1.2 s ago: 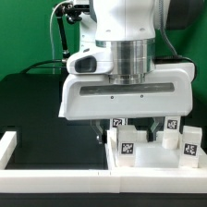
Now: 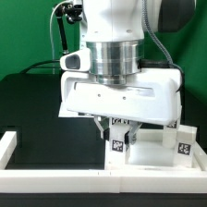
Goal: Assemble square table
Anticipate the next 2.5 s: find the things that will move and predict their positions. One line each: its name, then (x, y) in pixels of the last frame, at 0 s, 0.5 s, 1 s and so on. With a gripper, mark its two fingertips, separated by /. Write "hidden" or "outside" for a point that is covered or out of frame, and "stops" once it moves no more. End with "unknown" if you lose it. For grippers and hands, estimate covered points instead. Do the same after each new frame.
white table leg: (119, 145) (114, 141) stops
white square tabletop with legs: (151, 151) (146, 150) stops
gripper: (110, 139)/(126, 142) (103, 136)/(115, 141) (99, 122)/(124, 130) (88, 86)/(115, 88) stops

